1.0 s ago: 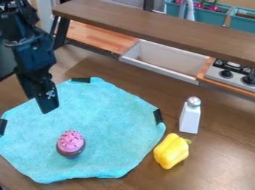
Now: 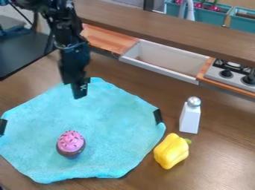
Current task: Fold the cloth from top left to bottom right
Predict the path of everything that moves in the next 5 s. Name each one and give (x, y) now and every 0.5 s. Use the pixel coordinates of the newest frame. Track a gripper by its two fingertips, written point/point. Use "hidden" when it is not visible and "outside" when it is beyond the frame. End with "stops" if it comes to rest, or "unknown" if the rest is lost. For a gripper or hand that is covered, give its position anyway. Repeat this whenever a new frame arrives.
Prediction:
turquoise cloth: (80, 130) (80, 130) (80, 130) (80, 130) (80, 130) (80, 130) (80, 130) (79, 134) (78, 137) (77, 141) (78, 146)
black robot gripper: (80, 97)/(68, 83) (81, 84)/(72, 72) (82, 82)/(74, 72) (83, 82)/(79, 77) (84, 83)/(81, 80) (83, 86)/(80, 83) (82, 89)/(79, 86) (78, 100)/(75, 97) (73, 111)/(70, 108) (69, 131)/(65, 128) (64, 158)/(60, 154)

